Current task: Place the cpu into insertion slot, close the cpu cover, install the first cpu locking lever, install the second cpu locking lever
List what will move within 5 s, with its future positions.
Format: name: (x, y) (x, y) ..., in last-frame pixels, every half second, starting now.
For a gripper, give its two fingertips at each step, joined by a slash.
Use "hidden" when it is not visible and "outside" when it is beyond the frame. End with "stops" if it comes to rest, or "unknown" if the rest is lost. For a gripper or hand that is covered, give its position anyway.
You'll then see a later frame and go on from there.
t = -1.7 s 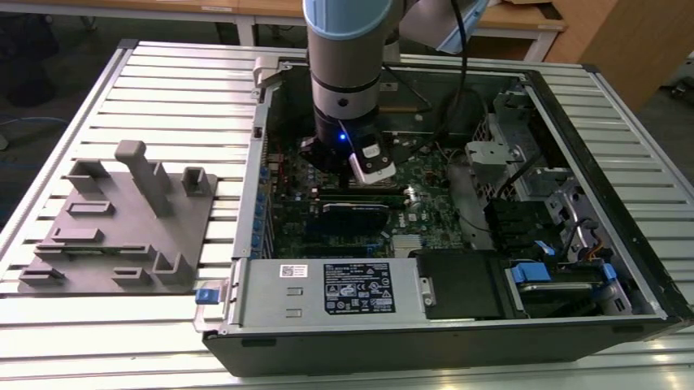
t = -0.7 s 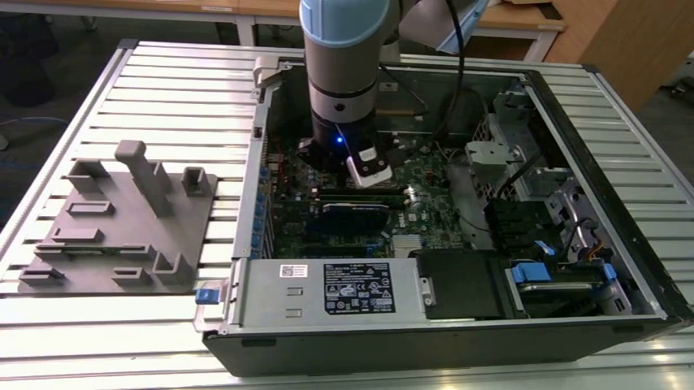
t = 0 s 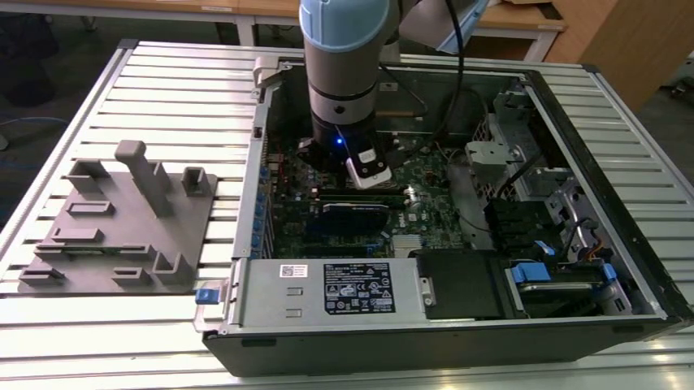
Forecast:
gripper: (343, 186)/(342, 186) (343, 187)/(342, 187) (342, 186)/(342, 186) (342, 185)/(342, 185) (343, 182)/(342, 182) (343, 175)/(343, 175) (344, 170)/(344, 170) (345, 167)/(344, 167) (347, 170)/(346, 170) (349, 171)/(348, 171) (352, 171)/(351, 171)

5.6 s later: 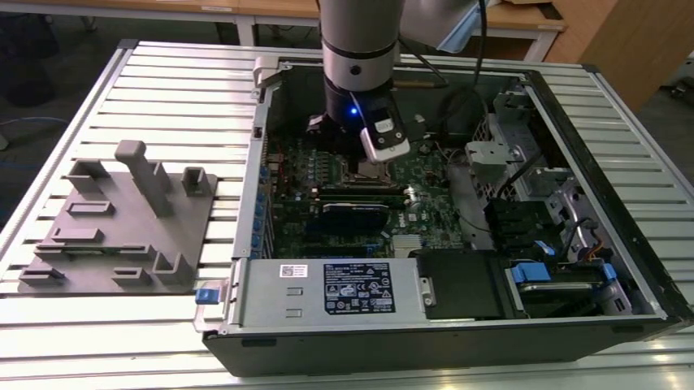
gripper: (355, 173)/(354, 173) (355, 175)/(354, 175) (354, 177)/(354, 177) (353, 179)/(352, 179) (348, 181)/(347, 181) stops

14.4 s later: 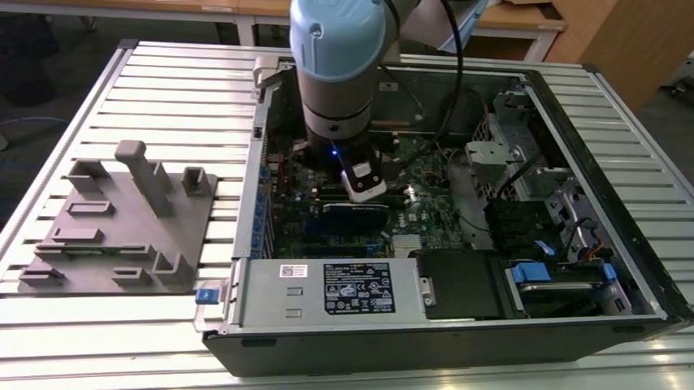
gripper: (339, 182)/(339, 182) (339, 184)/(339, 184) (339, 183)/(339, 183) (338, 175)/(338, 175) (339, 170)/(339, 170) (343, 170)/(343, 170) (349, 171)/(349, 171) (357, 172)/(356, 172) (364, 172)/(364, 172) stops

